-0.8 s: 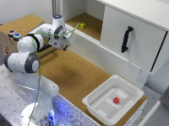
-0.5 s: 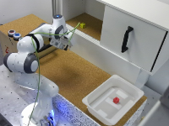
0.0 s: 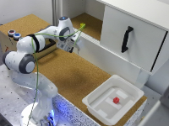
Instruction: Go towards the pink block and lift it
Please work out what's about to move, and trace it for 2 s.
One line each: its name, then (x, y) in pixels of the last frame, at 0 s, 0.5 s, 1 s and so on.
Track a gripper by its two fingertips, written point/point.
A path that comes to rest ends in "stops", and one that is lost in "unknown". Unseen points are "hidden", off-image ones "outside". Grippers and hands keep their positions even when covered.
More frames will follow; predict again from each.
gripper: (79, 50)/(72, 47) (91, 59)/(85, 55) (102, 73)/(98, 67) (109, 85)/(108, 78) (114, 92)/(116, 84)

